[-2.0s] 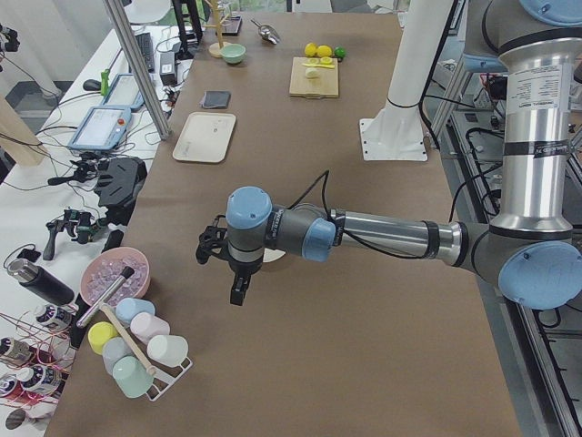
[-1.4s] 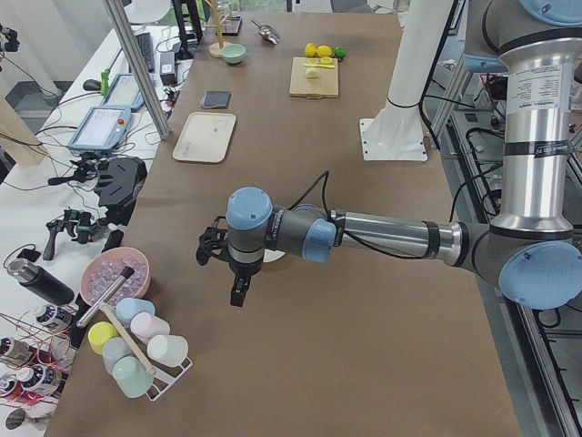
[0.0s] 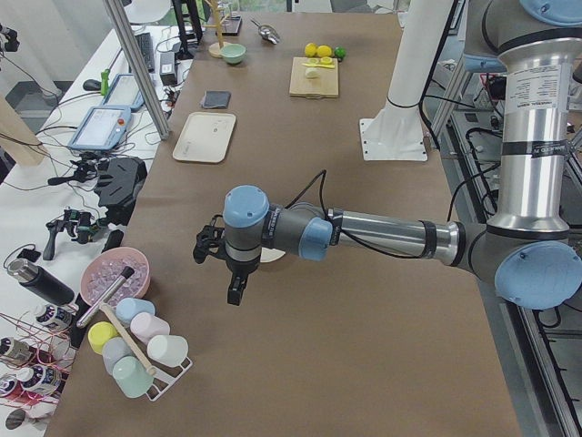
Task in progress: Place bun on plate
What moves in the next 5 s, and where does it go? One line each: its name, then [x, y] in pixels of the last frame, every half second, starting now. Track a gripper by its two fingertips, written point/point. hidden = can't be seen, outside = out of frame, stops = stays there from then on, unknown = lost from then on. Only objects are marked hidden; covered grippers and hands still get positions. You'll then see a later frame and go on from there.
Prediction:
robot's left gripper: [237, 300]/[246, 270] [237, 301]/[247, 270] [238, 302]/[248, 271] [237, 301]/[247, 270] [235, 298]/[246, 268] [229, 286]/[243, 258] [231, 266]/[243, 240] [239, 265]/[248, 240] [243, 272]/[251, 248] [249, 270]/[257, 248] [253, 262]/[254, 257]

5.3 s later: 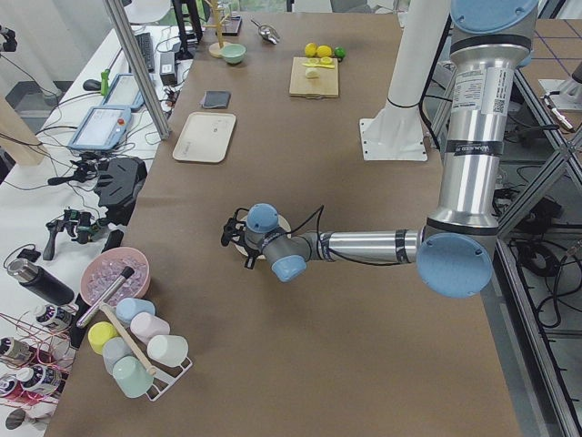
round cream plate: [264, 239] [253, 210] [242, 181] [237, 157] [244, 143] [251, 129] [255, 122] [255, 122] [257, 123] [273, 128] [290, 134]
robot's left gripper: [252, 259]/[253, 258] [235, 240]/[236, 239] [226, 202]/[226, 201] [238, 172]/[238, 171] [250, 153]/[250, 152] [258, 140]/[258, 140] [259, 140]/[258, 139] [259, 140]/[259, 139] [261, 142]/[260, 141] [276, 152]/[276, 151] [295, 152]/[294, 151]
robot's right gripper: [291, 1]/outside [284, 1]/outside [274, 16]/[273, 9] [276, 43]/[275, 35] [288, 62]/[286, 53] [302, 67]/[299, 59] [309, 73]/[306, 64] [310, 74]/[308, 66] [310, 73]/[309, 70] [306, 67]/[306, 67] [303, 65]/[302, 65]

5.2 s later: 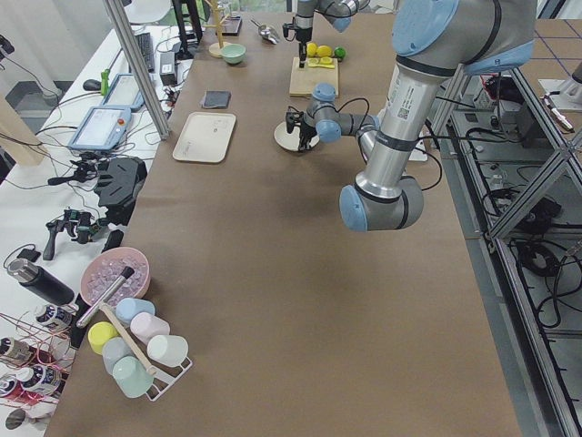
small pale bun: [302, 65] [300, 76] [300, 91] [301, 112] [300, 122] [298, 129] [296, 136] [296, 138] stops
robot's left gripper: [299, 152]/[299, 151] [285, 158]/[284, 145] [259, 179]/[263, 162] [236, 207]/[242, 188] [230, 215]/[236, 196] [228, 220]/[233, 200] [227, 223]/[232, 204] [227, 222]/[232, 203] [227, 219]/[233, 200] [224, 222]/[231, 203] [210, 238]/[216, 216]
robot's right gripper: [300, 66]/[300, 65] [295, 73]/[295, 72] [301, 92]/[301, 92] [301, 113]/[301, 112] [295, 131]/[295, 130] [294, 138]/[294, 135] [293, 137]/[293, 126] [293, 134]/[293, 121] [287, 114]/[289, 103] [277, 73]/[278, 63] [273, 32]/[272, 22]

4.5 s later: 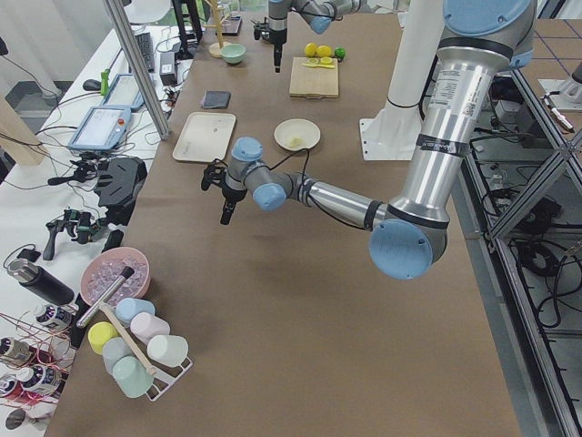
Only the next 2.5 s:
robot's left gripper: [224, 223]/[230, 203] [210, 238]/[216, 216] [196, 271]/[208, 247] [210, 291]/[219, 262] [211, 296]/[219, 266] [211, 297]/[219, 267]
robot's right gripper: [277, 72]/[278, 62] [273, 31]/[272, 21] [280, 10]/[278, 1] [283, 9]/[282, 1] stops

